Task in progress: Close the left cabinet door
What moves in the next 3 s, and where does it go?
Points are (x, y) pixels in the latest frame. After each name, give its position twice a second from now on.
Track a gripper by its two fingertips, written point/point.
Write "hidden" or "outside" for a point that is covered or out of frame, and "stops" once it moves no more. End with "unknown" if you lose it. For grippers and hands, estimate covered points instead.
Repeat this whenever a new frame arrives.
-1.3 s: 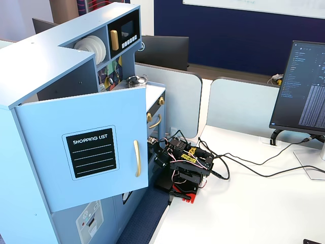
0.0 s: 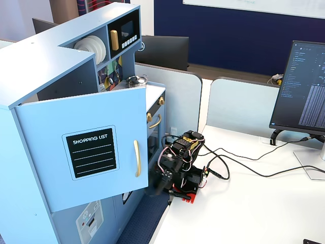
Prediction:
blue cabinet door with shopping list: (87, 146) (87, 146) (86, 144) (81, 139) (75, 136) (69, 133) (66, 132)
black robot gripper: (145, 192)/(153, 196) (159, 204)/(166, 209) (139, 201)/(147, 207) (123, 188)/(129, 195) (132, 178)/(137, 185) (141, 168)/(145, 174) (146, 163)/(150, 168)

